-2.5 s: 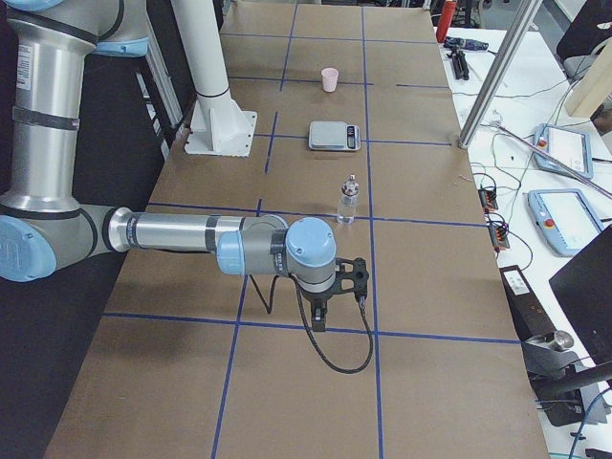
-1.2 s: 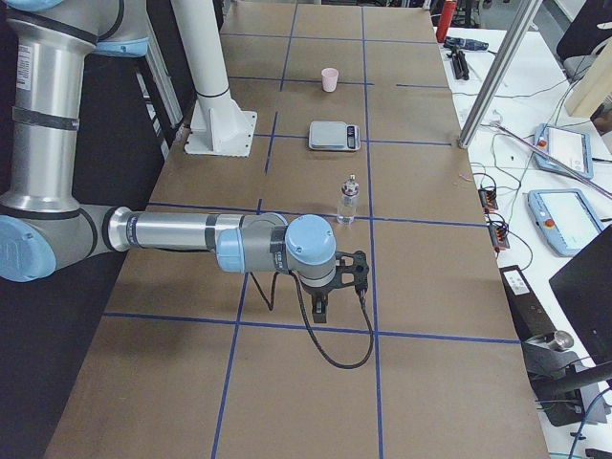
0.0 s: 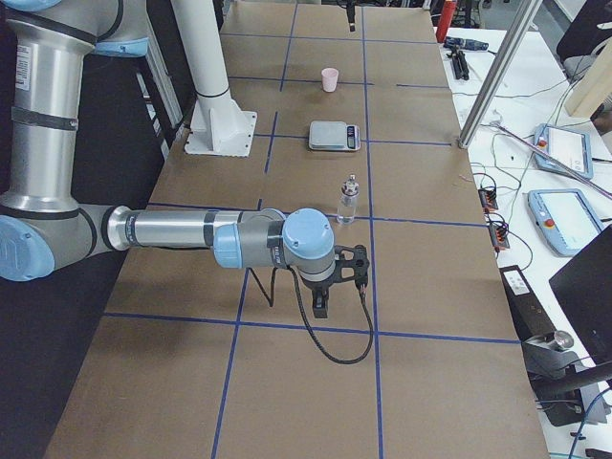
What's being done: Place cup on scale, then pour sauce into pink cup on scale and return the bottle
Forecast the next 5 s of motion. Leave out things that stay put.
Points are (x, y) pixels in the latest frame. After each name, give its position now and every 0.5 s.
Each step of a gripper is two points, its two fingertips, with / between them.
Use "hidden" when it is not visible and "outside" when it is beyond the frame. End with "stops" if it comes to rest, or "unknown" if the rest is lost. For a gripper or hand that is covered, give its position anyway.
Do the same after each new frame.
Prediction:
pink cup: (330, 79) (330, 79) (330, 79) (330, 79) (330, 79) (331, 77) (333, 71) (334, 65) (336, 80) (338, 99) (340, 107)
robot's left gripper: (350, 33)/(350, 40) (337, 59)/(340, 66) (334, 66)/(337, 74) (330, 71)/(332, 80) (328, 74)/(330, 84) (327, 80)/(329, 85) (325, 80)/(325, 80) (330, 66)/(331, 66) (338, 72)/(338, 72) (334, 95)/(334, 96) (334, 117)/(335, 117)
robot's right gripper: (324, 273)/(324, 308) (326, 272)/(326, 307) (334, 265)/(335, 300) (334, 266)/(335, 301) (338, 264)/(337, 299) (340, 262)/(339, 298) (344, 257)/(344, 292) (345, 250)/(346, 285) (343, 198)/(340, 228) (330, 155)/(325, 182) (324, 141)/(320, 167)

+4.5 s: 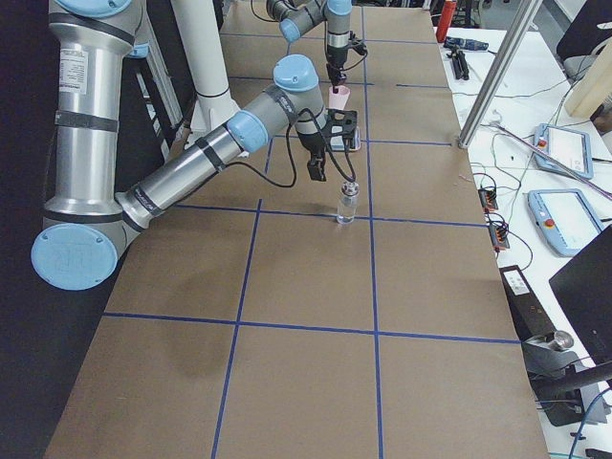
pink cup: (338, 99) (340, 107) (342, 115) (340, 119) (335, 120) (330, 120) stops
robot's left gripper: (334, 97)/(334, 97) (335, 117)/(335, 117) (337, 118)/(337, 118) (335, 116)/(335, 117) (330, 116)/(331, 116) (325, 119)/(326, 119) (321, 112)/(327, 120) (323, 92)/(329, 102) (328, 77)/(333, 87) (333, 67)/(336, 76) (335, 59)/(335, 70)
robot's right gripper: (329, 154)/(324, 181) (324, 141)/(320, 167) (325, 137)/(321, 162) (326, 135)/(321, 159) (322, 143)/(317, 166) (321, 144)/(318, 166) (321, 144)/(319, 166) (320, 146)/(319, 166) (324, 156)/(323, 177) (324, 171)/(326, 192) (326, 190)/(329, 211)

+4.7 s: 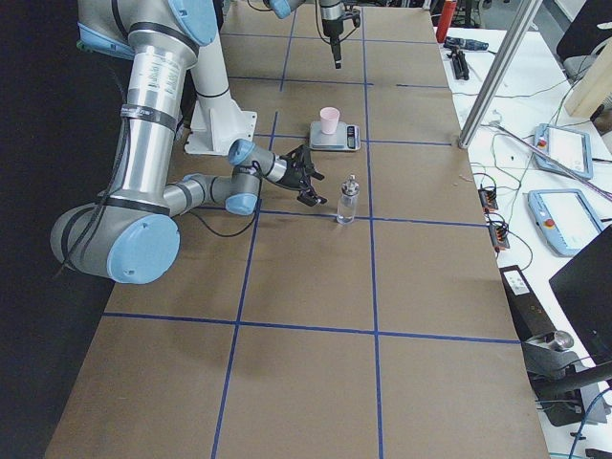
clear glass sauce bottle: (348, 201) (348, 201) (348, 201) (348, 201) (348, 201) (348, 201) (348, 201) (349, 199) (354, 189) (359, 178) (362, 159)
robot's left gripper: (334, 64)/(336, 74) (336, 56)/(335, 66) (340, 46)/(337, 58) (340, 45)/(338, 56) (343, 39)/(339, 51) (346, 33)/(341, 46) (347, 32)/(342, 45) (347, 32)/(342, 45) (347, 33)/(342, 45) (347, 29)/(342, 41) (353, 14)/(346, 26)
robot's right gripper: (324, 179)/(326, 201) (328, 193)/(331, 213) (330, 198)/(334, 217) (336, 199)/(339, 217) (342, 202)/(345, 220) (347, 199)/(350, 217) (350, 200)/(353, 218) (353, 197)/(356, 216) (360, 193)/(363, 206) (365, 178)/(369, 191) (367, 160)/(372, 170)

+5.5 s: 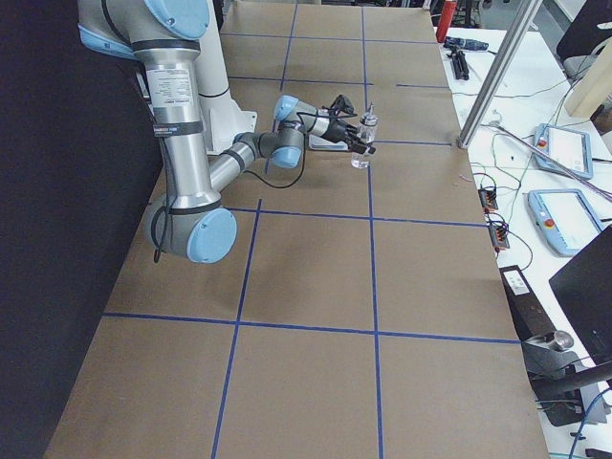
clear glass sauce bottle: (364, 140) (363, 128) (360, 119) (353, 116) (342, 113) (340, 119) (339, 126) (341, 124) stops
robot's right gripper: (371, 138)/(376, 147) (370, 125)/(377, 132) (365, 129)/(373, 133) (358, 124)/(366, 127) (348, 121)/(354, 120) (344, 128)/(349, 122) (346, 134)/(351, 122) (347, 130)/(351, 117) (349, 127)/(353, 113) stops

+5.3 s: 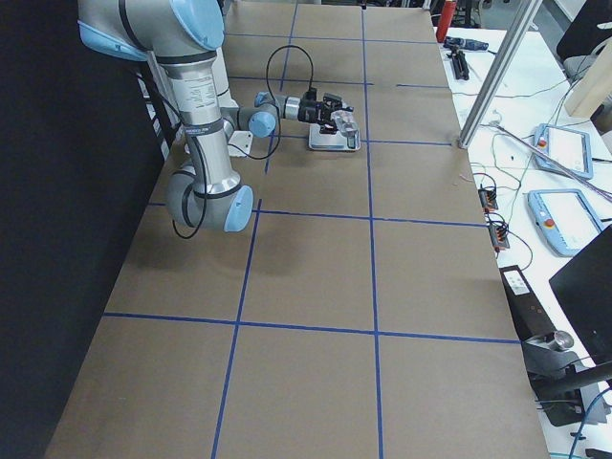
clear glass sauce bottle: (342, 120) (342, 120) (342, 121) (341, 121) (340, 118) (339, 114) (345, 108) (353, 100) (358, 112) (362, 139) (366, 165)
robot's right gripper: (352, 127)/(355, 111) (351, 127)/(354, 111) (350, 128)/(354, 113) (349, 128)/(352, 113) (348, 129)/(352, 116) (346, 127)/(351, 116) (347, 109)/(353, 104) (362, 107)/(369, 110) (381, 132)/(387, 139) (379, 156)/(381, 168) (377, 173)/(376, 188)

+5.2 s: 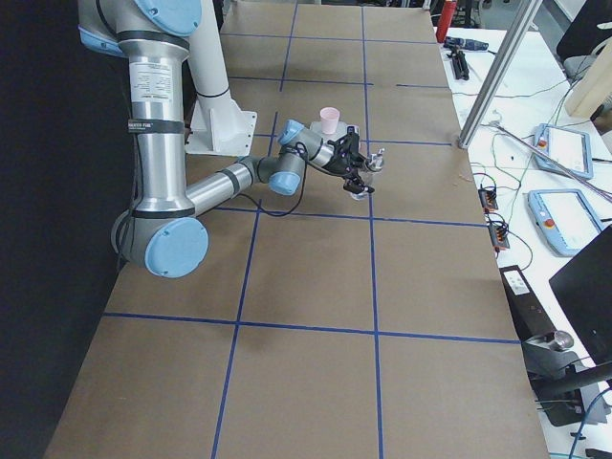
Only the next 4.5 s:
clear glass sauce bottle: (368, 176) (355, 185) (349, 189) (347, 190) (344, 191) stops
robot's right gripper: (373, 176)/(372, 192) (360, 181)/(360, 195) (357, 193)/(356, 205) (355, 192)/(354, 204) (352, 192)/(352, 205) stops

